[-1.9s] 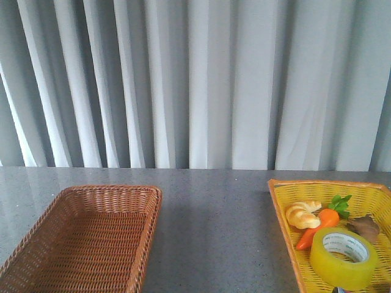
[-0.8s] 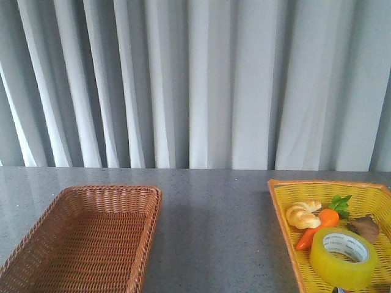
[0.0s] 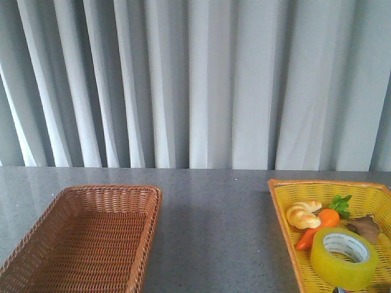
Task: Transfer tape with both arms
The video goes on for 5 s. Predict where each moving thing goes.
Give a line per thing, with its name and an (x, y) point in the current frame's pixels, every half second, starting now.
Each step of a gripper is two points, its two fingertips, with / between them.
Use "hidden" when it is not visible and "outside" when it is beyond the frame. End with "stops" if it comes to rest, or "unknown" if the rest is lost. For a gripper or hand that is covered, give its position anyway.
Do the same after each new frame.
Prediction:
yellow tape roll: (343, 258) (343, 258) (343, 258) (343, 258) (343, 258) (343, 258) (343, 258) (343, 258) (336, 243) (318, 205) (274, 211)
robot's left gripper: outside outside outside outside/(10, 156) outside/(33, 161) outside/(34, 162) outside/(33, 168) outside/(33, 171) outside/(33, 174) stops
robot's right gripper: outside outside outside outside outside (381, 202)/outside (359, 241)/outside (351, 254)/(382, 254) (361, 254)/(372, 254) (363, 216)/(375, 216) (268, 199)/(277, 196)

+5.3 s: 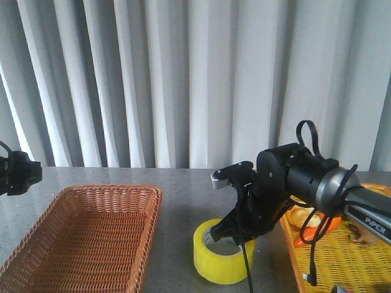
yellow tape roll: (224, 251) (222, 261) (222, 261) (222, 261) (222, 261) (222, 261) (222, 261) (227, 250) (202, 189) (165, 182) (127, 217)
robot's left gripper: outside/(32, 176) outside/(32, 177) outside/(32, 180) (57, 164)/(89, 166) (168, 187)/(195, 194) (200, 226)/(226, 233) (197, 248)/(220, 255) (206, 245)/(216, 247) (191, 169)/(201, 172) (80, 154)/(91, 155) (69, 215)/(79, 216)
robot's right gripper: (239, 237)/(247, 234) (225, 240)/(244, 233) (269, 149)/(285, 145) outside outside stops

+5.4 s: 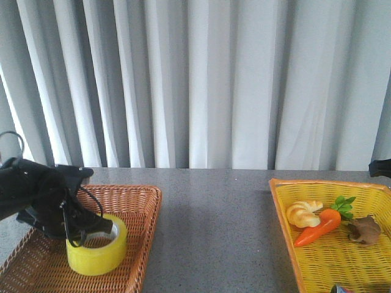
robot's left gripper: (75, 236)/(85, 237) (73, 241)/(91, 242) (71, 190)/(93, 191) (57, 82)/(67, 81) (66, 83)/(66, 83) (66, 88)/(66, 88) (62, 93)/(62, 93) outside outside outside outside

